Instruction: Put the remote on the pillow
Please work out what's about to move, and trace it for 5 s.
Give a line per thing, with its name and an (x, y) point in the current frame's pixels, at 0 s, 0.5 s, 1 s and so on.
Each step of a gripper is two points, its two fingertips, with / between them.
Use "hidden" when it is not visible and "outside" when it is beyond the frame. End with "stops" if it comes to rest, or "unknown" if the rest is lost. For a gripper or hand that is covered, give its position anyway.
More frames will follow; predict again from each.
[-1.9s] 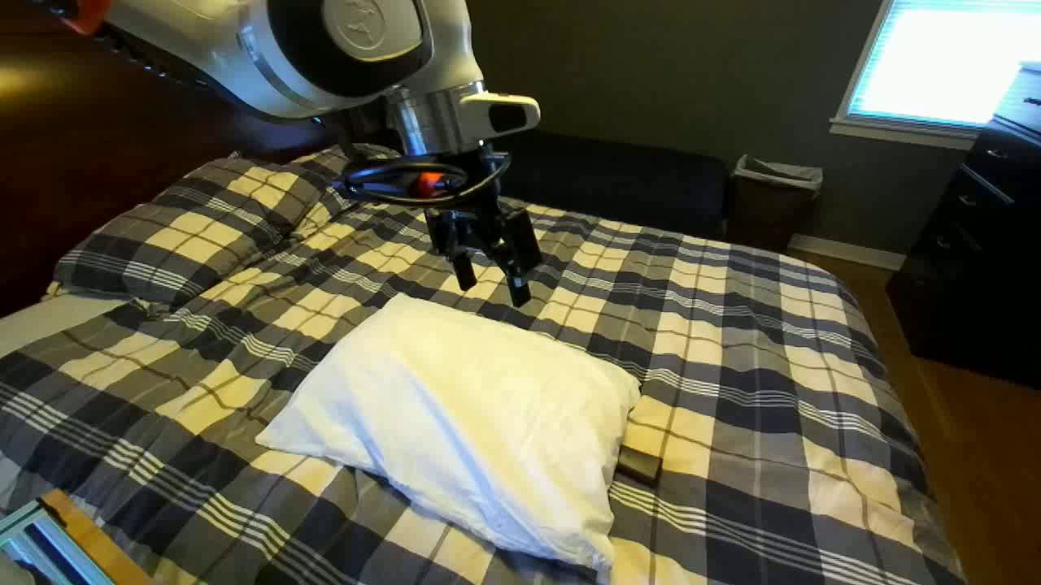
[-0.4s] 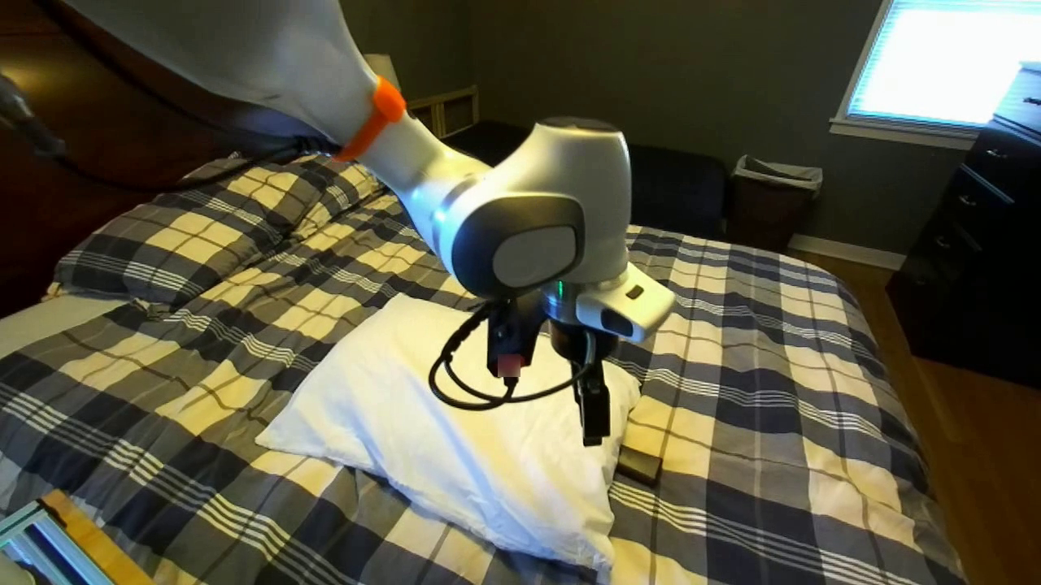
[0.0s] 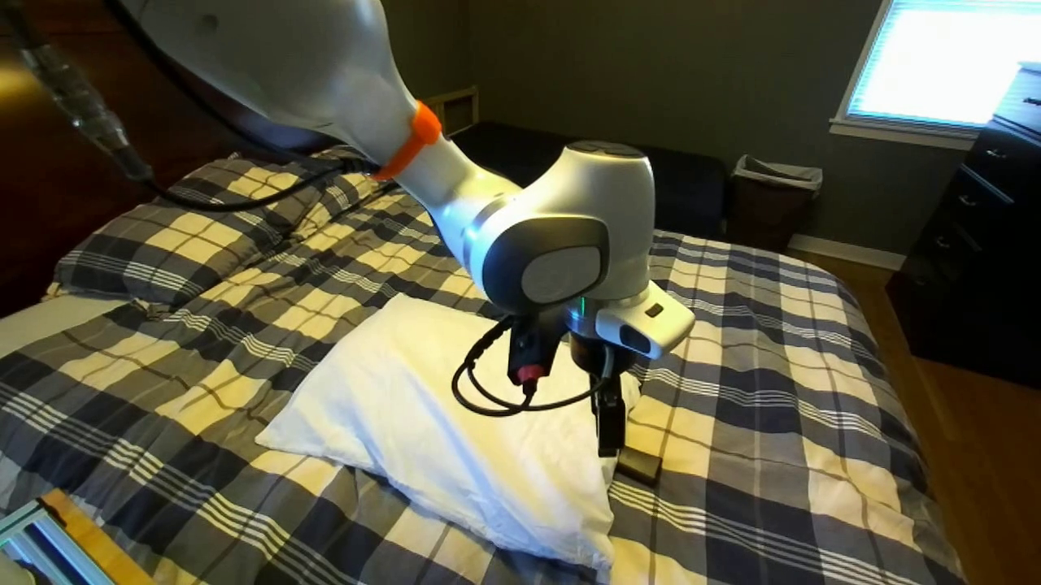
black remote control: (610, 455) (610, 455) (610, 455) (610, 455) (610, 455) (610, 455) (610, 455) (610, 455) (610, 455) (611, 455) (641, 446)
gripper: (608, 455)/(599, 401) (621, 459)/(618, 407) (639, 464)/(637, 416) (645, 470)/(644, 425) (642, 474)/(642, 431) (649, 484)/(650, 440) (648, 498)/(648, 454) (651, 490)/(651, 458) (642, 485)/(644, 450) (645, 479)/(647, 454) (676, 471)/(676, 445)

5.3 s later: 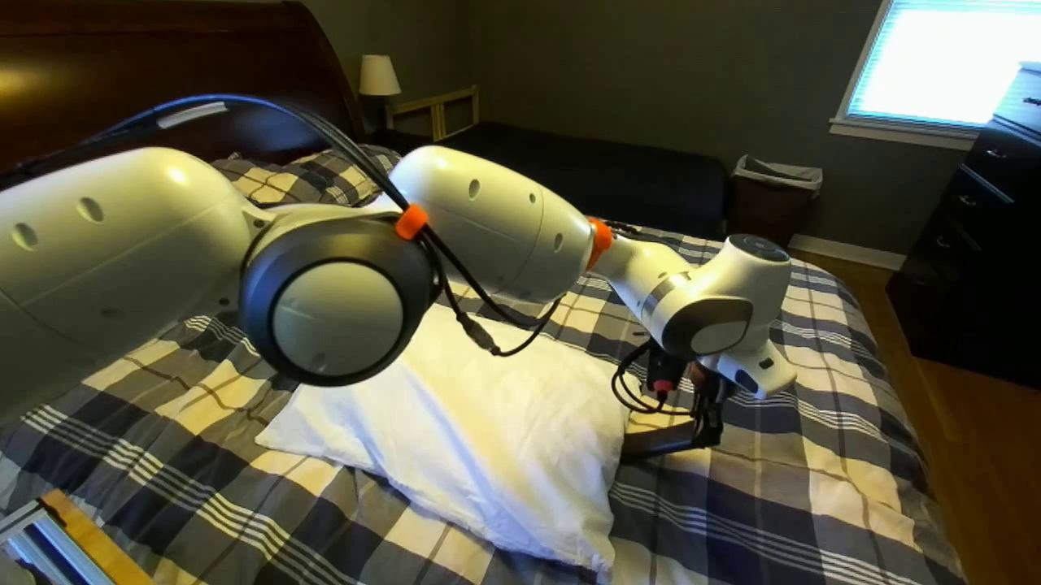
black remote control: (662, 440) (685, 421) (712, 439) (724, 462) stops
gripper: (700, 448)/(698, 422) (701, 411)/(698, 387) (695, 398)/(691, 374) (700, 402)/(694, 372) (692, 436)/(682, 396) (680, 455)/(669, 415) (686, 469)/(675, 429) (693, 459)/(685, 429) (694, 462)/(683, 423) (688, 465)/(677, 427) (682, 471)/(671, 434)

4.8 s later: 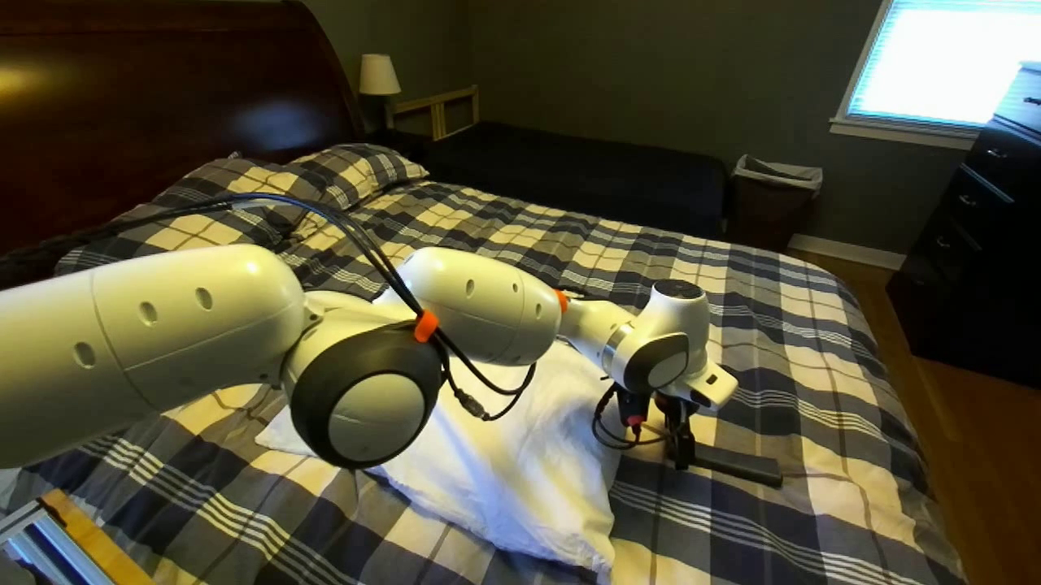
black remote control: (724, 462) (724, 461) (724, 460) (714, 446) (698, 431) (679, 414) (643, 385) (605, 365) (584, 361) (560, 364) (533, 374)
gripper: (683, 469)/(672, 431) (680, 472)/(671, 439) (677, 467)/(671, 443) (675, 454)/(668, 431) (660, 428)/(652, 407) (648, 408)/(640, 389) (617, 360)/(609, 344) (579, 347)/(569, 334) (563, 344)/(551, 331) (541, 346)/(527, 332) (519, 353)/(502, 337)

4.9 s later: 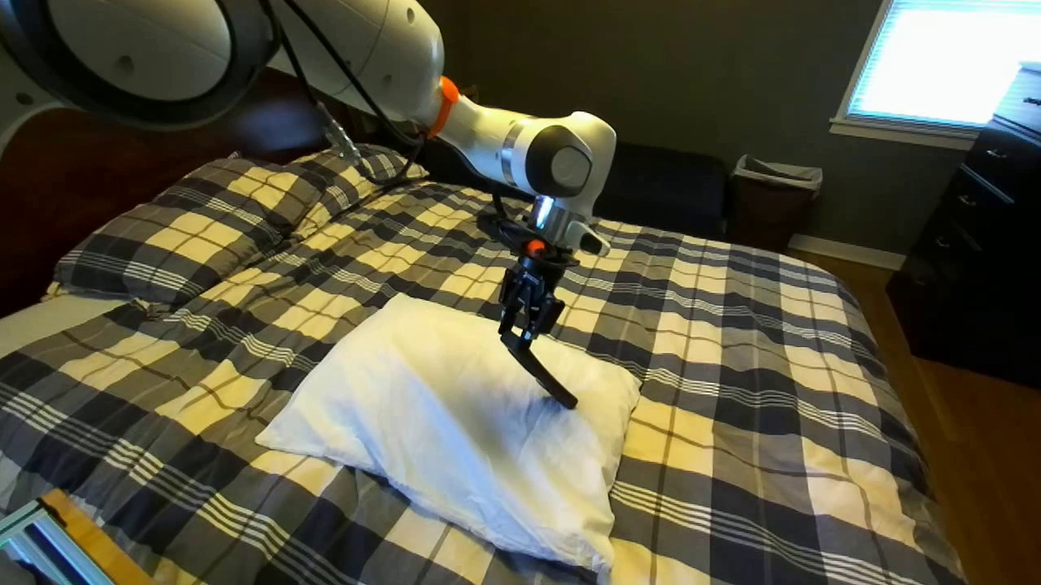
black remote control: (538, 372) (519, 378) (519, 383) (533, 390) (543, 388) (553, 385) (561, 384) (560, 387) (571, 393) stops
gripper: (523, 352)/(506, 337) (510, 353)/(493, 336) (510, 354)/(492, 338) (529, 362)/(510, 346) (539, 363)/(518, 347) (568, 352)/(545, 338) (584, 343)/(562, 330) (585, 345)/(562, 332) (588, 345)/(553, 326) (595, 338)/(558, 320) (615, 323)/(577, 304)

